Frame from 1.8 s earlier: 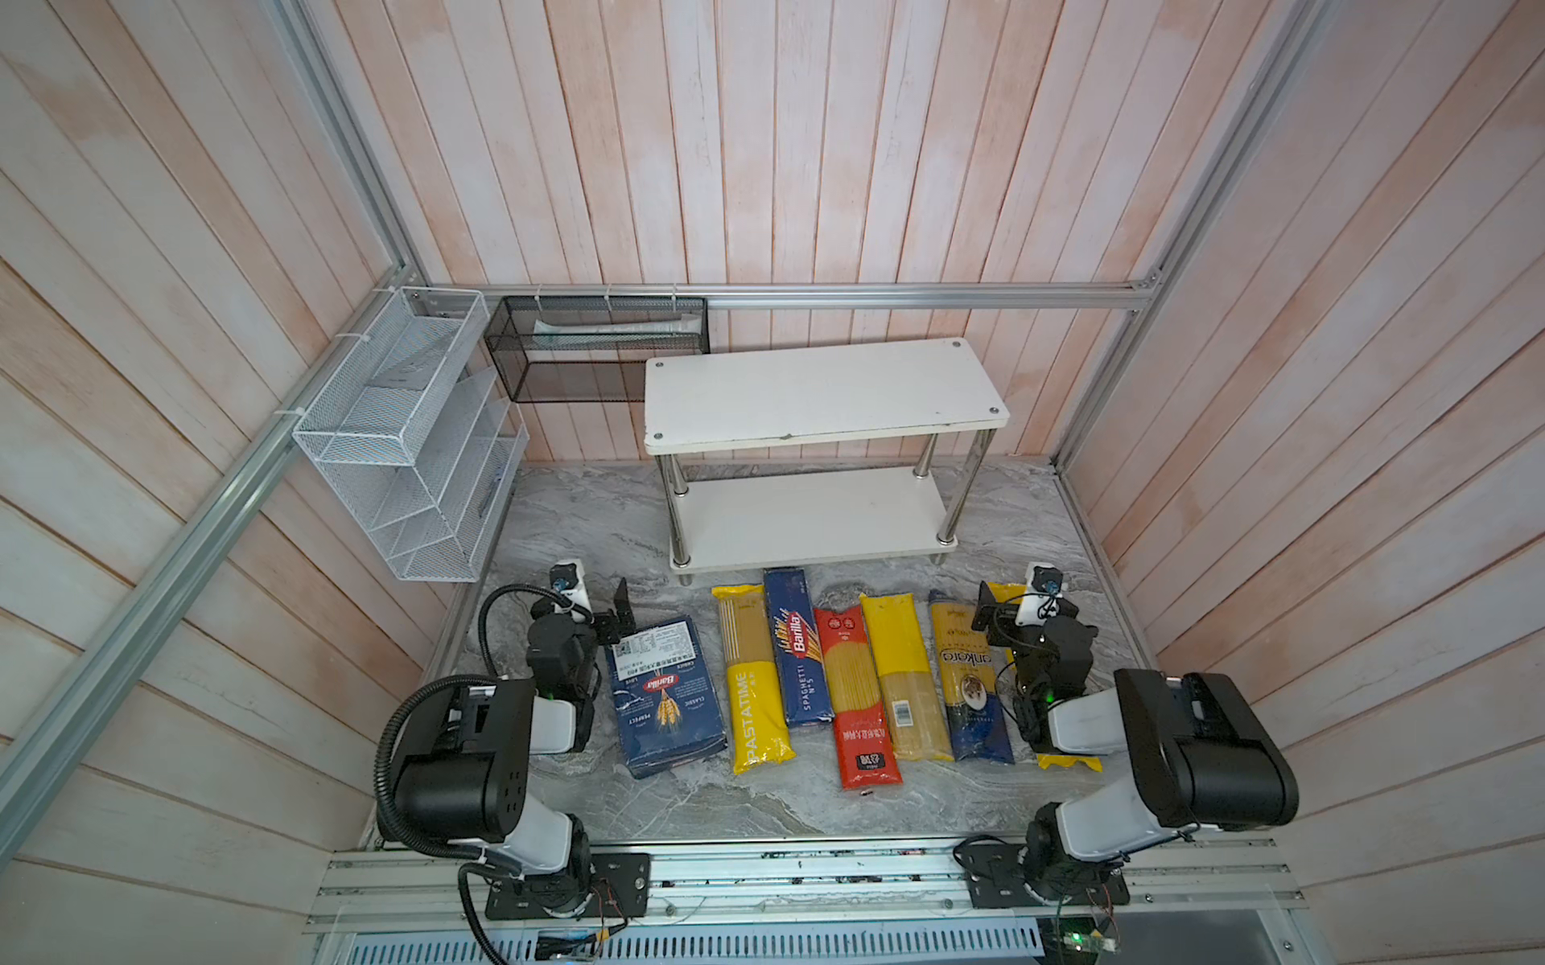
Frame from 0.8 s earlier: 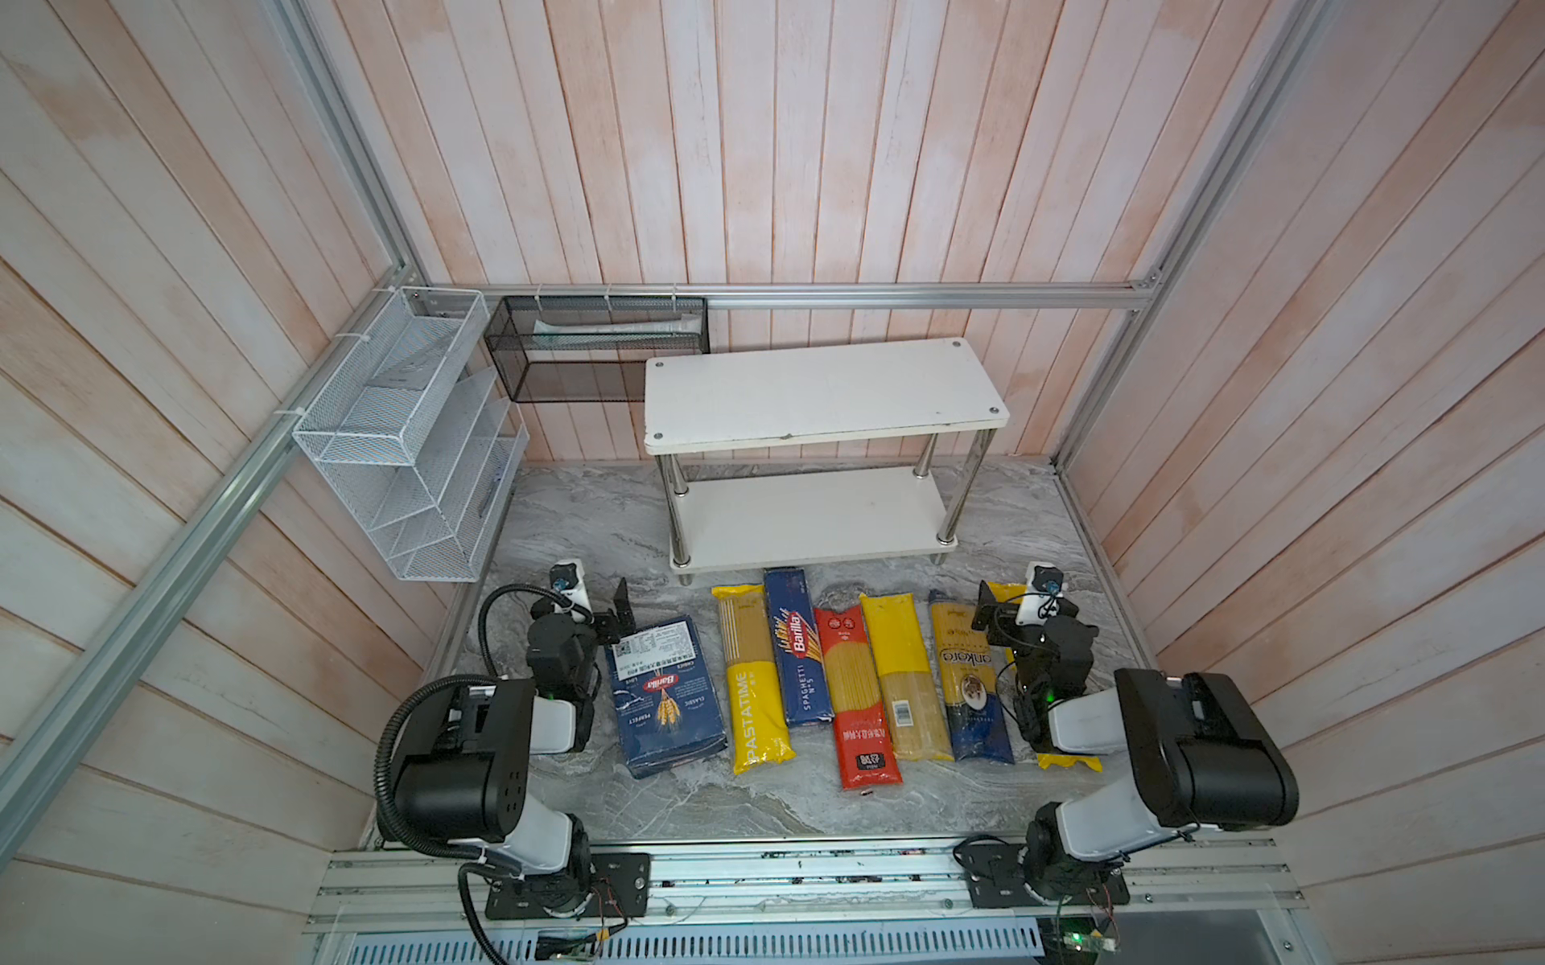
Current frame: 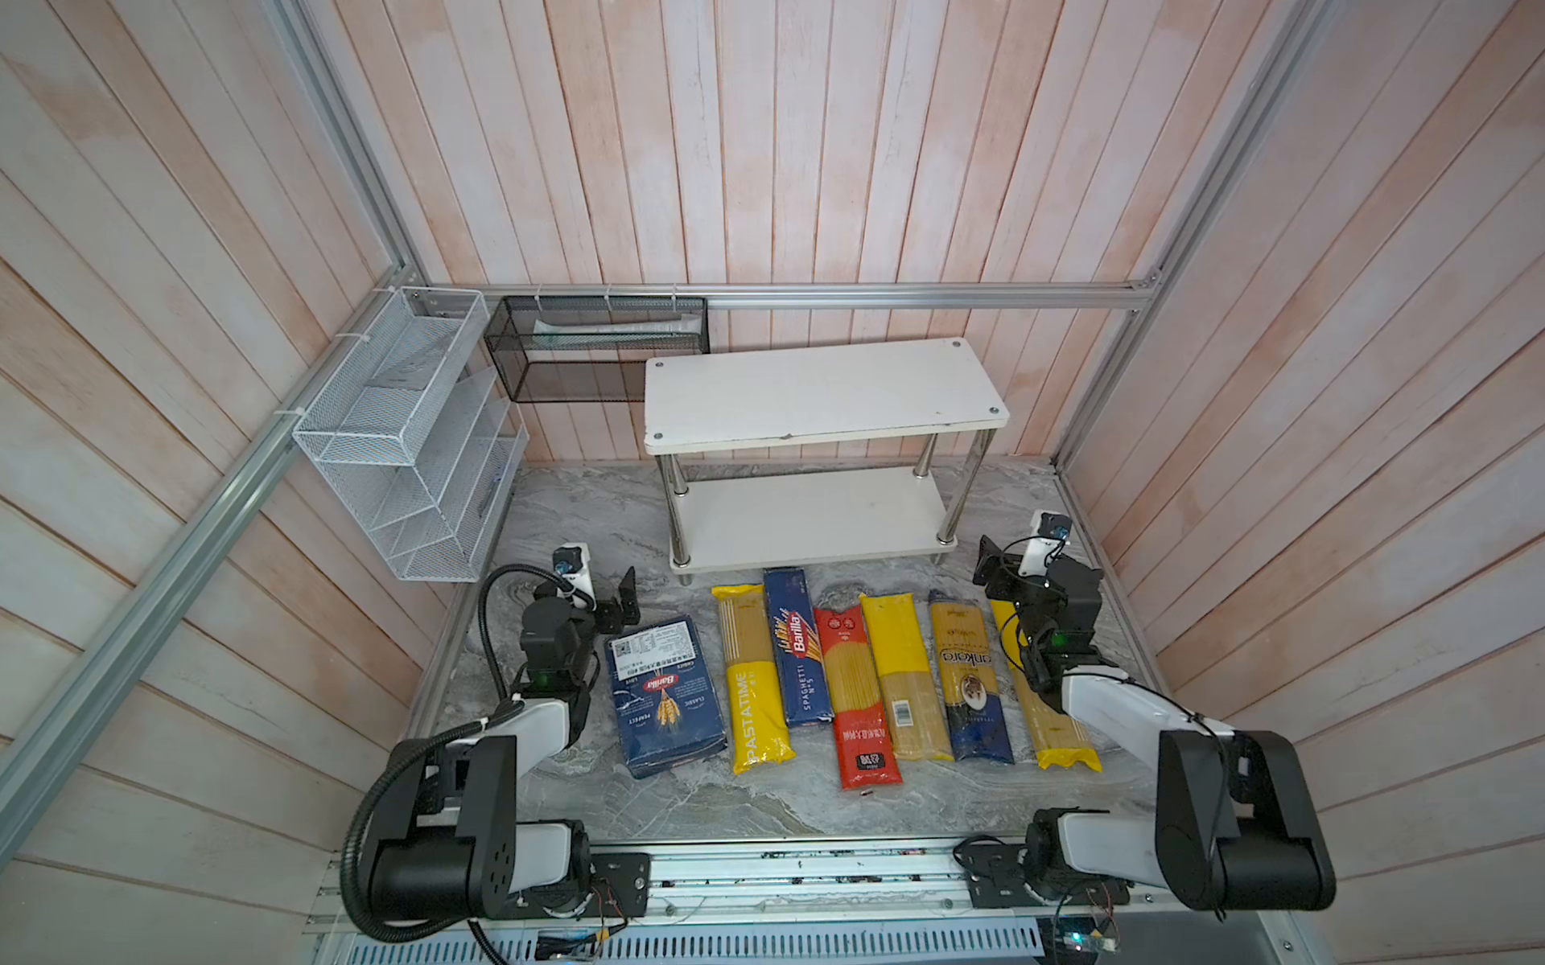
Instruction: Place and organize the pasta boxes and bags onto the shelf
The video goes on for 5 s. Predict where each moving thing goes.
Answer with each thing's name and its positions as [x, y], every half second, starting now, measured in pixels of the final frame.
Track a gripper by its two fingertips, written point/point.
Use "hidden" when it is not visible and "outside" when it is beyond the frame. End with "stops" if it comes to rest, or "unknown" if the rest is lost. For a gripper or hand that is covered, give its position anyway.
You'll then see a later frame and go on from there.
robot's left gripper: [573, 571]/[632, 571] [659, 587]/[714, 605] [661, 603]/[715, 616] stops
robot's right gripper: [983, 539]/[1034, 545] [926, 583]/[975, 580] [920, 612]/[968, 615] [900, 646]/[946, 649] [880, 668]/[925, 665] stops

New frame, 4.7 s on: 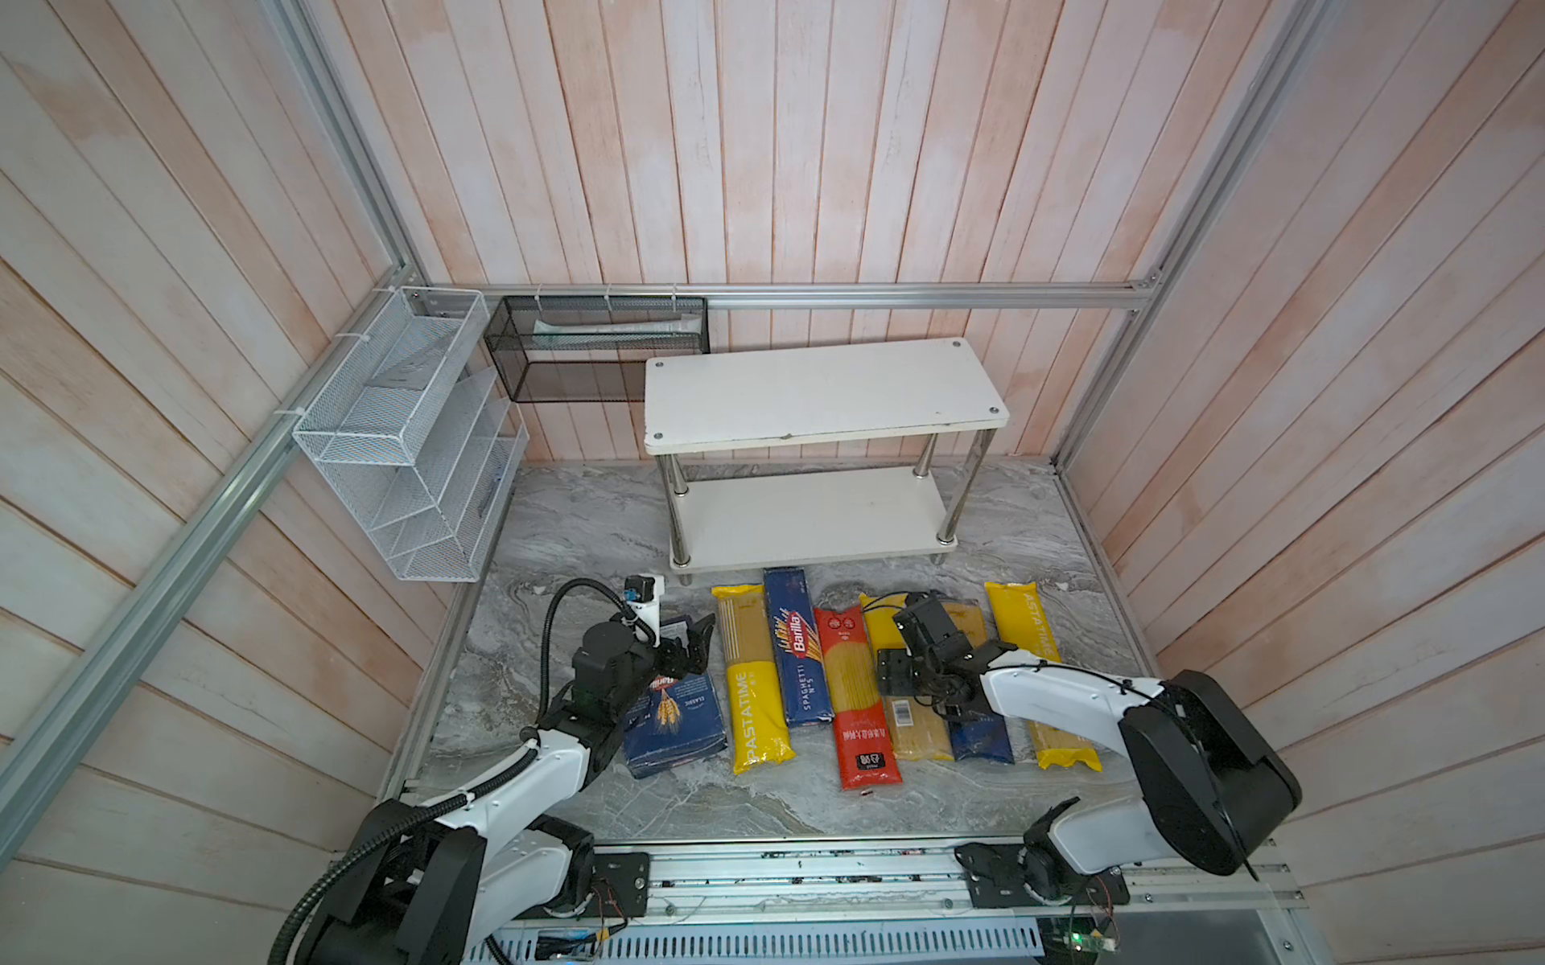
yellow spaghetti bag with barcode: [905, 678] [903, 676] [904, 674] [908, 668] [913, 660] [919, 646] [929, 608] [938, 569] [950, 529] [957, 471] [1014, 396]
robot's right gripper: [879, 671]/[925, 670] [881, 667]/[919, 667] [888, 666]/[914, 666] [896, 668]/[915, 668] [905, 668]/[921, 668] [908, 642]/[925, 642] [915, 605]/[932, 604] [925, 563]/[942, 561] [939, 528]/[957, 525] [940, 465]/[959, 462] [1001, 391]/[1020, 390]

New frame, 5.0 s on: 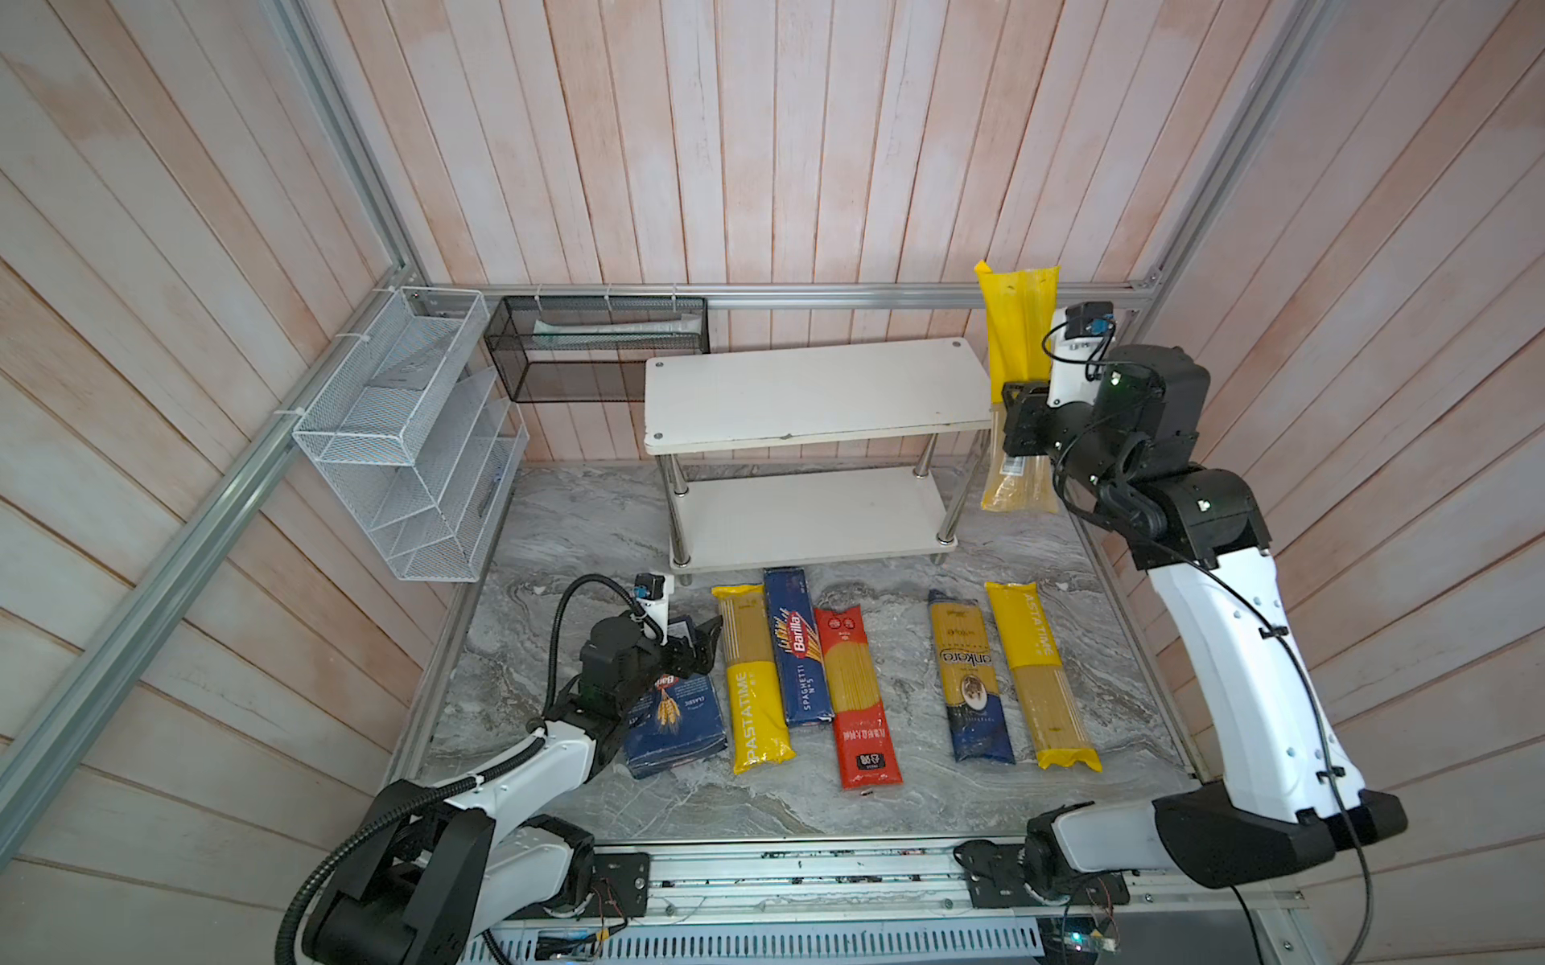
yellow spaghetti bag with barcode: [1019, 391] [995, 376] [982, 357] [970, 357] [965, 360] [963, 368] [961, 381] stops
robot's right gripper: [1003, 387]/[1022, 386] [980, 369]/[997, 368] [968, 350]/[985, 349] [954, 349]/[970, 348] [950, 347]/[966, 346] [946, 350]/[973, 349] [971, 316]/[1009, 315] [936, 377]/[977, 369] [934, 470]/[975, 462] [863, 625]/[900, 609] [848, 693]/[894, 681]

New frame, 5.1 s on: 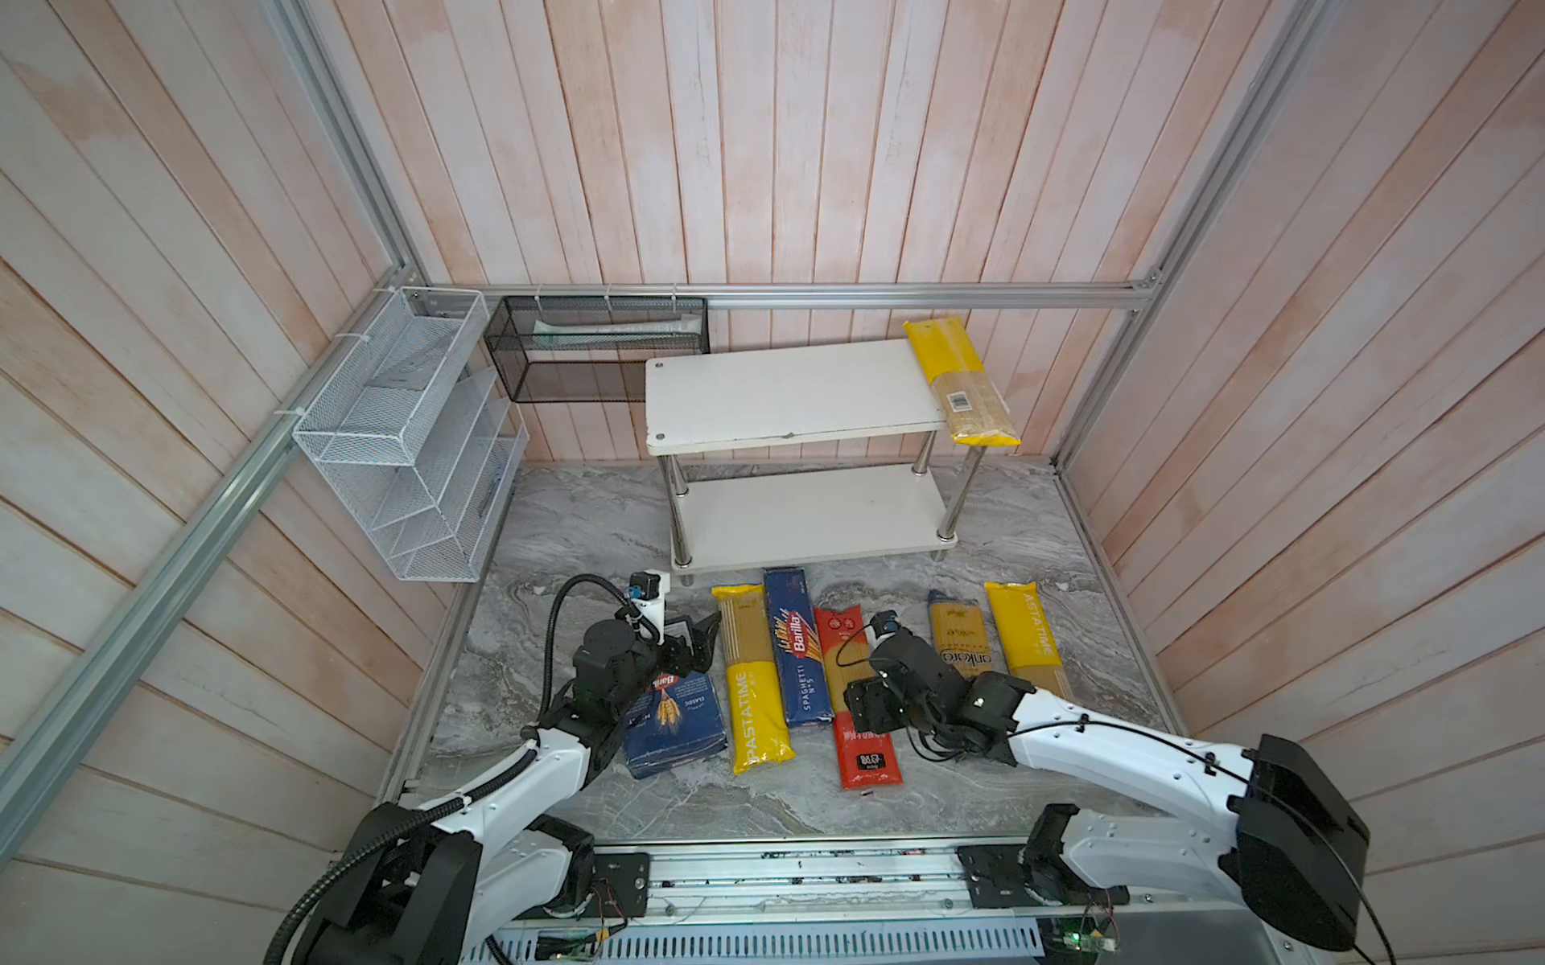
robot's left gripper: [666, 602]/[719, 616] [666, 602]/[720, 616] [669, 607]/[722, 620] [693, 609]/[743, 629] stops
robot's right gripper: [846, 696]/[893, 684] [840, 690]/[887, 678] [837, 694]/[882, 680] [845, 657]/[895, 650] [855, 673]/[904, 666] [828, 663]/[875, 651] [829, 667]/[876, 654] [861, 662]/[909, 656] [873, 656]/[923, 656] [866, 708]/[919, 709] [861, 727]/[917, 728]

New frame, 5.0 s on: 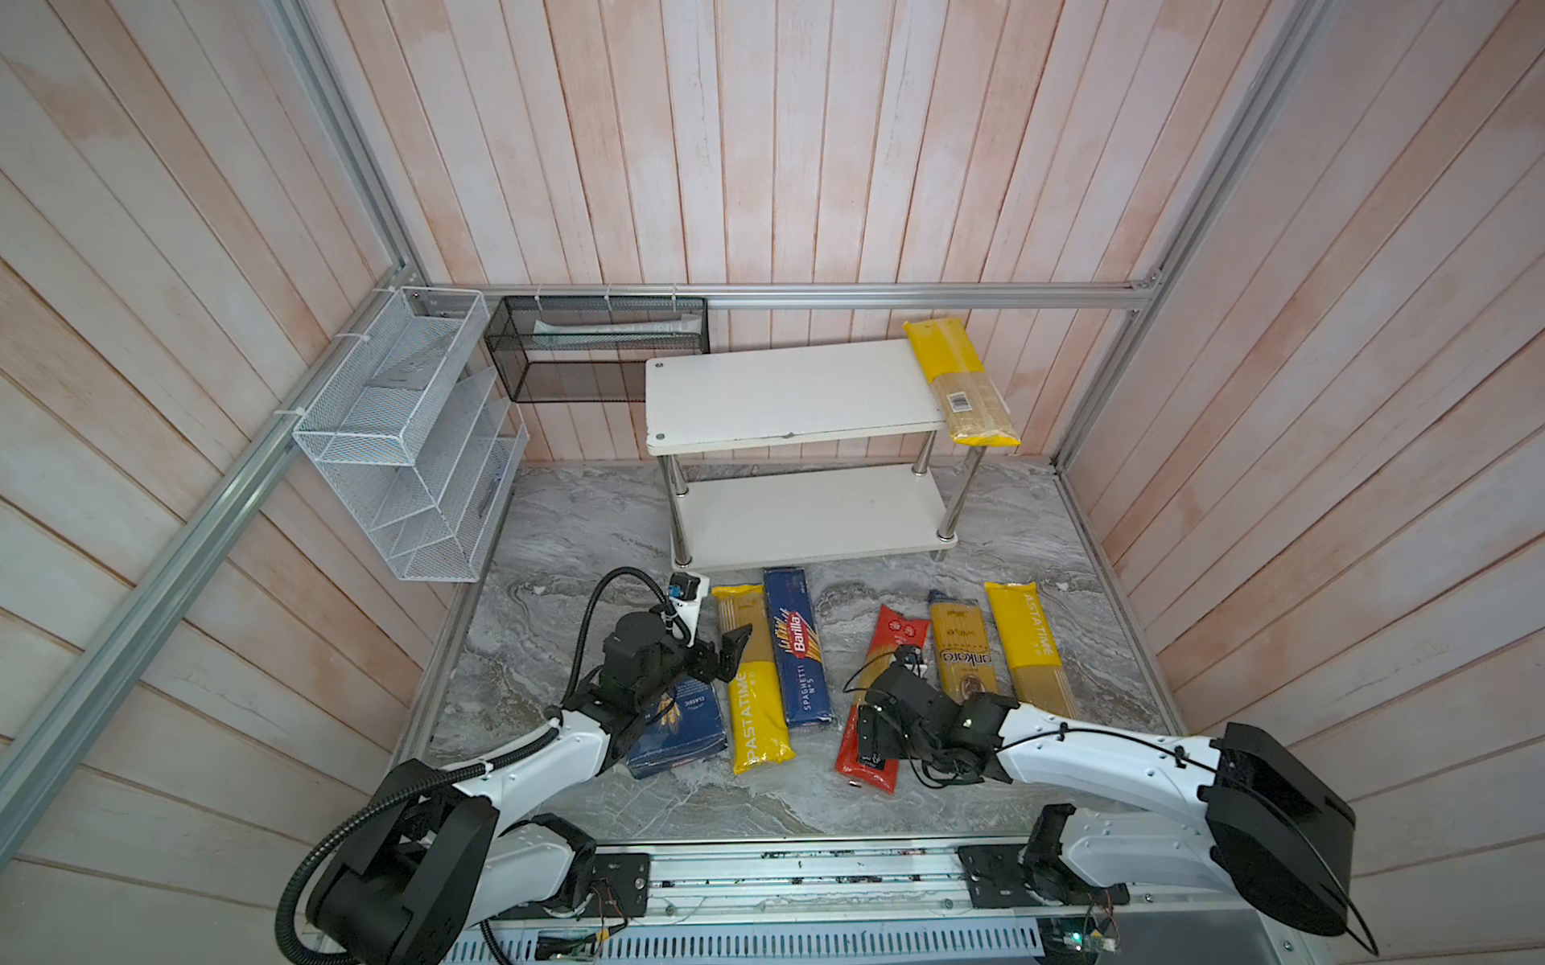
red spaghetti bag: [884, 697] [888, 697] [888, 697] [888, 697] [889, 697] [888, 697] [884, 696] [891, 682] [891, 635] [895, 591] [902, 561]
robot's right gripper: [861, 727]/[917, 728] [875, 719]/[933, 724] [862, 720]/[921, 722] [853, 719]/[912, 720] [857, 716]/[910, 717] [864, 725]/[905, 724] [874, 721]/[888, 720] [885, 708]/[898, 706] [882, 645]/[897, 641] [885, 621]/[900, 616] [895, 590]/[911, 585]

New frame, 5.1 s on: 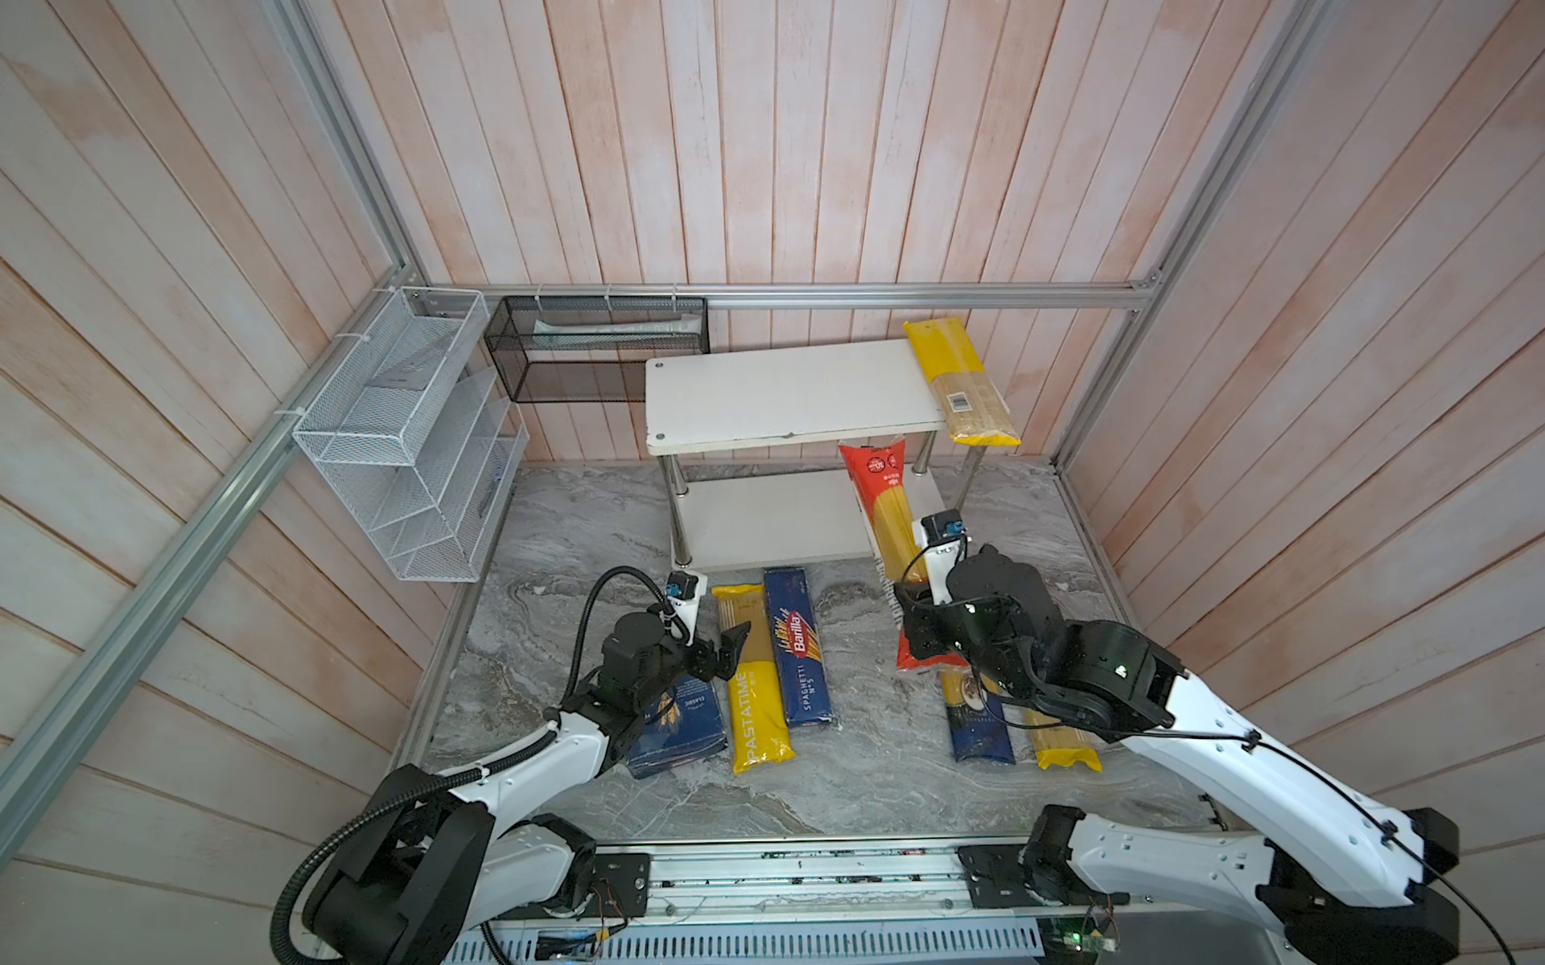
red spaghetti bag: [903, 557] [915, 504] [932, 449] [911, 397] [902, 369] [905, 364] [904, 364] [899, 374] stops
robot's right gripper: [896, 586]/[912, 581] [908, 535]/[925, 531] [921, 478]/[938, 475] [899, 410]/[915, 407] [894, 401]/[909, 399] [892, 391]/[907, 389] [893, 388]/[907, 386] [887, 382]/[911, 379] [894, 362]/[924, 360] [882, 445]/[913, 437] [914, 577]/[945, 572]

